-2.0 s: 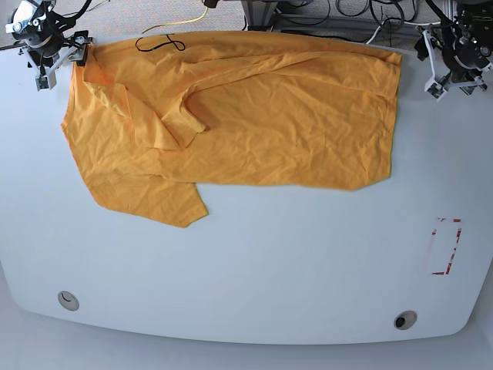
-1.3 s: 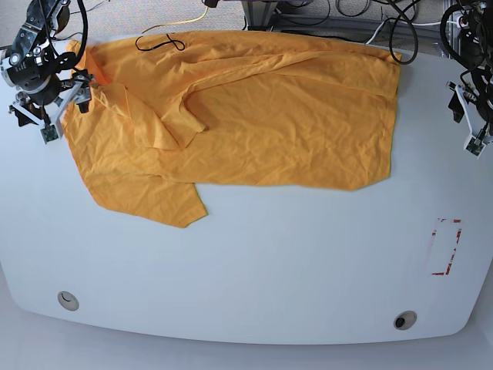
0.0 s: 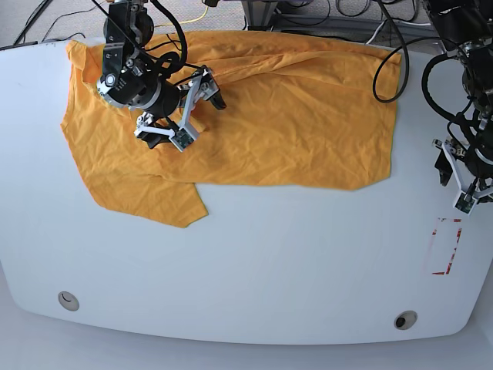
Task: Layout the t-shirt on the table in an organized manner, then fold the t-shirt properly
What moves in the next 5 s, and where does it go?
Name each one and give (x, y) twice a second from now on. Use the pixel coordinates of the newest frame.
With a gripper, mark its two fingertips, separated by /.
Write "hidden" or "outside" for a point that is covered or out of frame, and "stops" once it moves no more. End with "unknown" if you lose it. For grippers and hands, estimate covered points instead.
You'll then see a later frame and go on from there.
robot's left gripper: (472, 204)/(445, 189) (470, 203)/(443, 188) (437, 198)/(409, 183) (423, 196)/(396, 180) (423, 196)/(396, 180) (423, 196)/(396, 180) (423, 195)/(396, 179) (428, 196)/(401, 179) (428, 196)/(401, 180) (420, 209)/(392, 193) (403, 215)/(377, 199)
robot's right gripper: (221, 111)/(186, 138) (217, 114)/(194, 130) (213, 110)/(191, 126) (207, 111)/(185, 127) (189, 113)/(167, 128) (191, 102)/(169, 116) (182, 111)/(177, 113) (187, 101)/(173, 110) (197, 97)/(169, 118) (142, 153)/(108, 168) (105, 203)/(75, 209)

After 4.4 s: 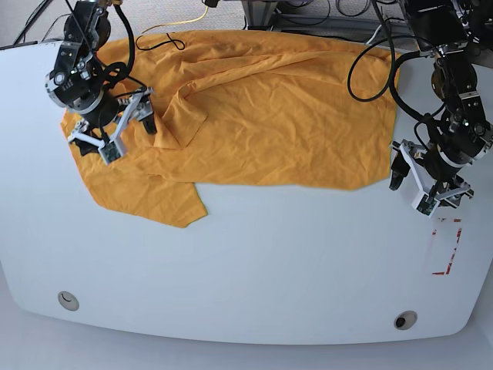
robot's left gripper: (422, 208)/(395, 193) (406, 216)/(380, 201) (400, 214)/(374, 198) (401, 214)/(375, 198) (400, 214)/(375, 198) (402, 213)/(376, 198) (407, 205)/(382, 192) (397, 187)/(372, 176) (380, 185)/(356, 171) (379, 189)/(354, 177) (364, 185)/(357, 182)
robot's right gripper: (152, 136)/(118, 152) (109, 193)/(79, 201) (102, 218)/(75, 219) (109, 200)/(84, 199) (106, 196)/(93, 195) (112, 197)/(102, 197) (112, 197)/(111, 197) stops

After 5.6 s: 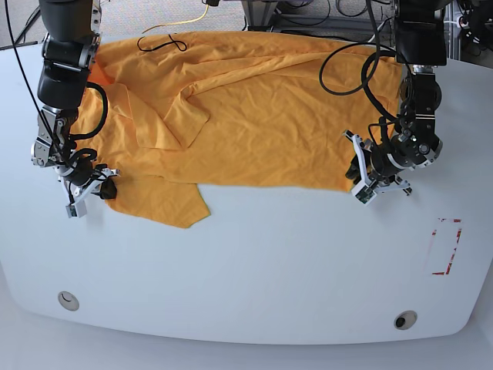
orange t-shirt: (228, 119) (227, 119) (227, 119) (228, 119) (228, 119) (228, 119) (228, 119) (231, 122) (237, 129) (242, 133) (243, 135)
robot's left gripper: (355, 185)/(349, 181) (330, 170)/(325, 164) (351, 192)/(334, 174) (374, 189)/(352, 169) (369, 175)/(347, 157) (365, 172)/(350, 161) (354, 165)/(353, 164) (355, 174)/(354, 173) (373, 206)/(372, 205) (379, 200)/(378, 200) (388, 221)/(376, 210)

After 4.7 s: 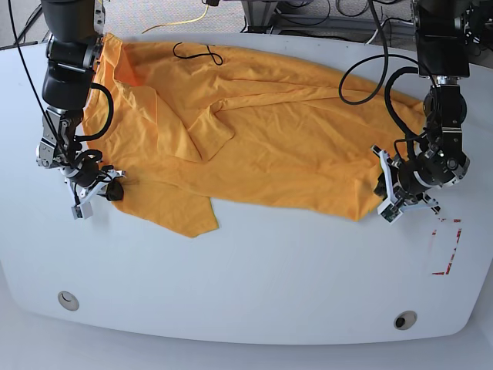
robot's left gripper: (381, 203)/(375, 198) (391, 230)/(378, 219) (389, 212)/(376, 201) (407, 208)/(381, 194) (396, 210)/(370, 199) (386, 208)/(362, 202) (381, 210)/(357, 205) (372, 211)/(353, 207) (372, 212)/(352, 209) (371, 212)/(352, 209) (367, 212)/(357, 210)

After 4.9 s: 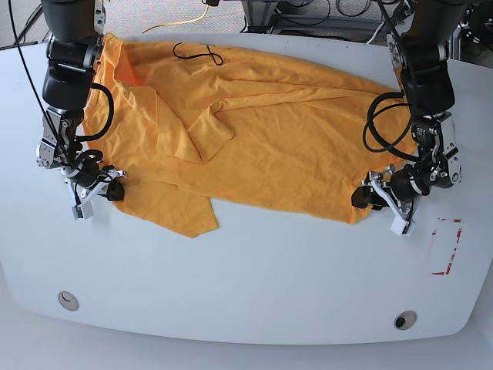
robot's left gripper: (369, 212)/(355, 210) (364, 212)/(360, 211) (367, 224)/(367, 223) (375, 232)/(374, 231) (386, 240)/(386, 240) (391, 248)/(388, 246) (387, 245)/(384, 244) (406, 242)/(383, 233) (392, 243)/(367, 239) (406, 247)/(380, 244) (398, 237)/(374, 236)

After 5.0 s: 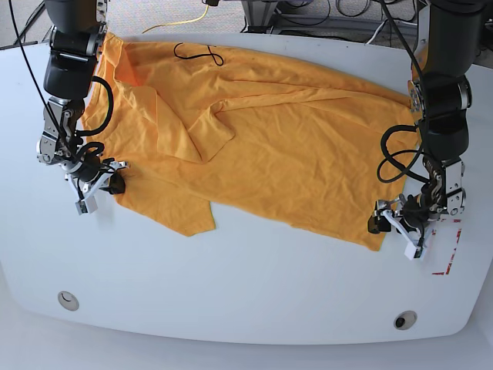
orange t-shirt: (251, 141) (251, 141) (251, 141) (251, 141) (253, 144) (250, 140) (251, 138) (254, 132) (260, 127) (267, 121) (273, 109)
robot's left gripper: (398, 237)/(374, 236) (378, 239)/(354, 236) (374, 238)/(358, 236) (367, 237)/(366, 237) (369, 248)/(368, 247) (369, 229)/(368, 229) (368, 226)/(367, 226) (381, 223)/(380, 223) (387, 209)/(386, 208) (395, 210)/(394, 209) (401, 190)/(400, 189)
robot's right gripper: (122, 192)/(121, 192) (124, 193)/(123, 193) (124, 193)/(124, 193) (125, 193)/(124, 193) (124, 193)/(123, 193) (112, 191)/(111, 191) (112, 186)/(111, 187) (101, 172)/(100, 172) (112, 141)/(112, 142) (120, 122)/(119, 123) (129, 108)/(128, 108)

